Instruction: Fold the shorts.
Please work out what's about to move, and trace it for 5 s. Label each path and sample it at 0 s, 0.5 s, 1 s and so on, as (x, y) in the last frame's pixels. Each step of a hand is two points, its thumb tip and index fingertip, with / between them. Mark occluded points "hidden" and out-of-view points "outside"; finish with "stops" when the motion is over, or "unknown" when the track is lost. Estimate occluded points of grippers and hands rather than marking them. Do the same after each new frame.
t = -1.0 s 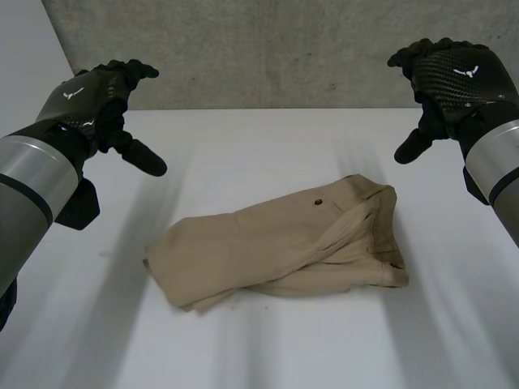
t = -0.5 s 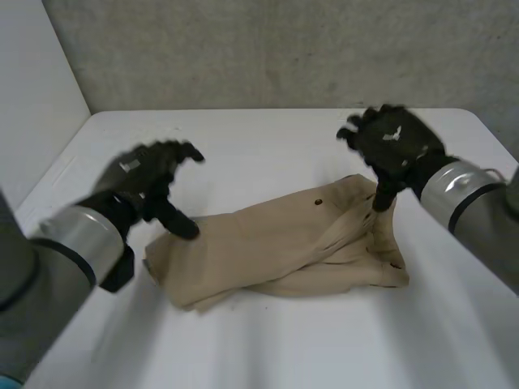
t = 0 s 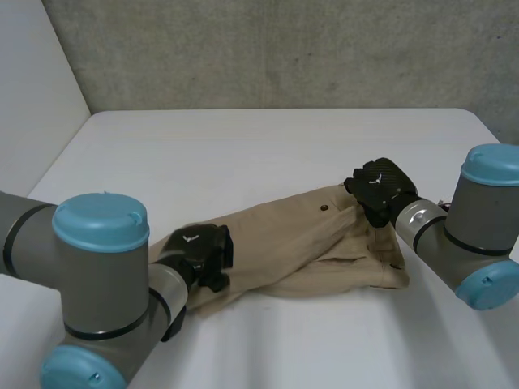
khaki shorts: (281, 247) (267, 198) (270, 193) (269, 193) (265, 196) (263, 195) (261, 191) (262, 192) (256, 210) (245, 240) (248, 243)
left robot hand: (225, 283)/(228, 263) (151, 118)/(152, 99) (169, 103)/(170, 87) (183, 155)/(188, 133) (195, 250)/(206, 217) (196, 273)/(208, 234) (190, 246)/(200, 207) (190, 232)/(198, 207) (187, 256)/(197, 236) (181, 305)/(197, 285) (180, 285)/(193, 266)
right robot hand: (373, 220)/(348, 187) (395, 138)/(377, 105) (376, 119)/(365, 94) (372, 157)/(359, 126) (376, 231)/(356, 188) (374, 246)/(358, 210) (367, 221)/(363, 207) (377, 221)/(371, 207) (378, 235)/(371, 222) (374, 259)/(366, 246) (368, 247)/(358, 231)

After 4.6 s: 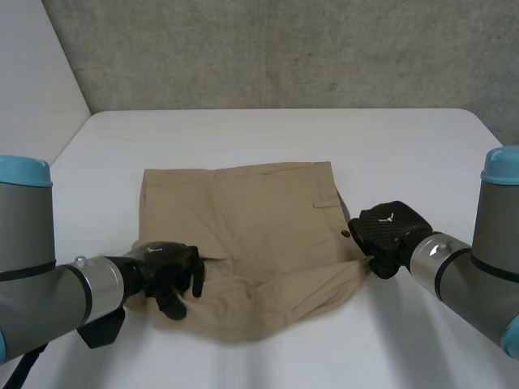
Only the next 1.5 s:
khaki shorts: (242, 246) (250, 243) (257, 240) (264, 237)
left robot hand: (180, 314)/(197, 294) (180, 278)/(192, 259) (179, 241)/(187, 224) (178, 204)/(182, 189)
right robot hand: (373, 264)/(365, 250) (367, 243)/(357, 226) (360, 221)/(348, 202) (354, 199)/(340, 177)

